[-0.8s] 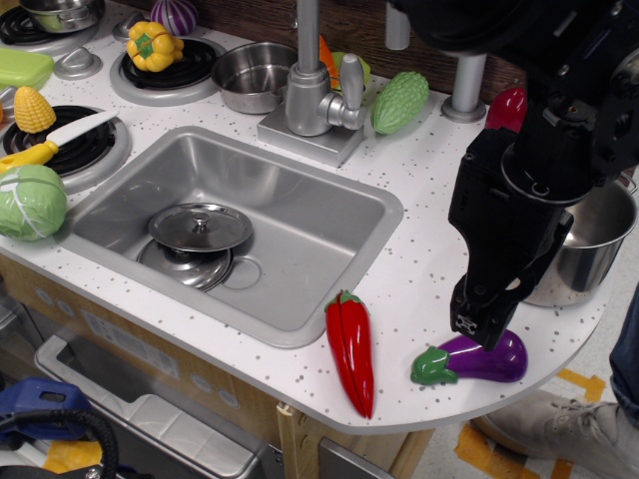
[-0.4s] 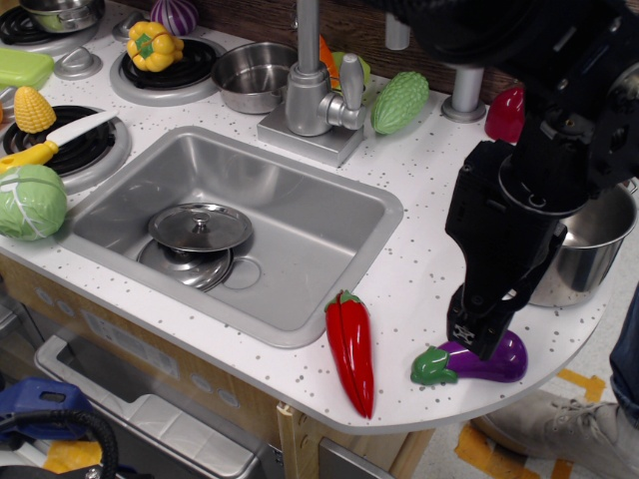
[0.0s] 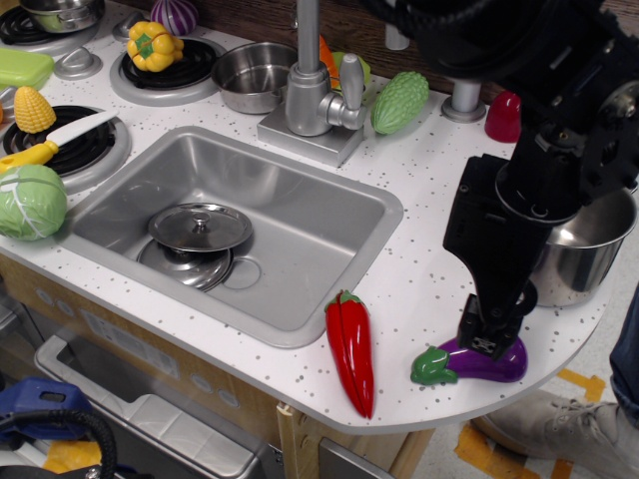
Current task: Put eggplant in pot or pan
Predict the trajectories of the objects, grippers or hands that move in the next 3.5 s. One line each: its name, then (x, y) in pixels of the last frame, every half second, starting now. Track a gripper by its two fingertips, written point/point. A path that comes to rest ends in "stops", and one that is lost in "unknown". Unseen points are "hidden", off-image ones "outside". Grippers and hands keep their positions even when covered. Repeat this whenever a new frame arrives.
purple toy eggplant: (473, 359) (473, 359) (469, 363) (467, 365) (464, 364) (455, 328) (489, 235) (545, 176)
black robot gripper: (483, 355)/(522, 307) (499, 377)/(532, 336) (492, 400)/(522, 363) (485, 408)/(515, 368) (481, 405)/(511, 362) (479, 370)/(518, 328) (519, 280)/(566, 239) (572, 220)/(610, 183)

